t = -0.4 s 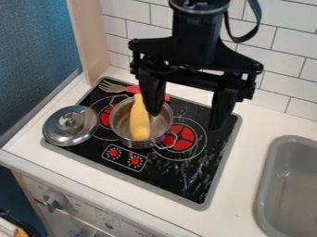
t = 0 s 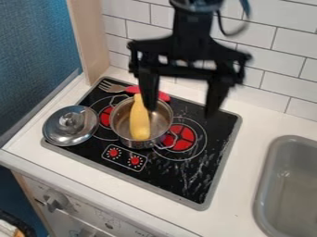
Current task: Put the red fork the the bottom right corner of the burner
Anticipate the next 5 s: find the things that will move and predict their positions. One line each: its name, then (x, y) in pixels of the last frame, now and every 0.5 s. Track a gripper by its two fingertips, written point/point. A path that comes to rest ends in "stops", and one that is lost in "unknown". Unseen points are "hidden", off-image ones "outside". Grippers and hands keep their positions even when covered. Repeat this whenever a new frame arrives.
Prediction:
red-handled fork: (135, 91) (135, 91) (135, 91) (135, 91) (135, 91) (135, 90) (135, 90) (136, 90) (137, 85) (145, 70) (153, 60)
black robot gripper: (151, 110)/(209, 118) (148, 95)/(190, 92) (145, 80)/(171, 66) (134, 78)/(154, 60) (120, 85)/(141, 68) (117, 89)/(136, 74) (121, 91)/(136, 78) (125, 93)/(136, 83) (128, 91)/(136, 82) (136, 76)/(143, 67) (144, 67)/(153, 58)

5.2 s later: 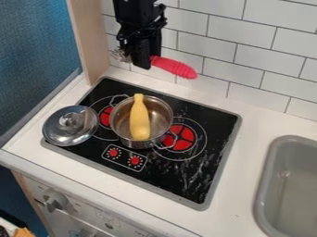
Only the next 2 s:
red-handled fork: (155, 62) (162, 112) (170, 162) (172, 194) (170, 216)
black robot gripper: (146, 69)/(155, 59) (152, 118)/(162, 107) (158, 167)/(170, 155) (156, 196)/(175, 179) (149, 211)/(178, 189)

